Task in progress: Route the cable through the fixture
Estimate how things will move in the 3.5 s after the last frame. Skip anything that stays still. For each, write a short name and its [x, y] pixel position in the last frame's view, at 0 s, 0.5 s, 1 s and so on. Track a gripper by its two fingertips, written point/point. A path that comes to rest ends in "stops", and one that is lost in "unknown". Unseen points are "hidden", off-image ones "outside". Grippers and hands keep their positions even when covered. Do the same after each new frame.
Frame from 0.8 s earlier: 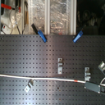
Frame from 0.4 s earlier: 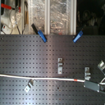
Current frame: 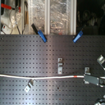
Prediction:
white cable with red band: [50, 77] [46, 77] [41, 77] [37, 76] [35, 71] [31, 71] [30, 71] [31, 71]
robot's right gripper: [103, 48]/[103, 46] [97, 48]/[97, 47] [91, 49]/[91, 48] [87, 47]/[87, 46] [81, 45]/[81, 44] [78, 46]/[78, 45] [72, 46]/[72, 45] [71, 45]/[72, 44]

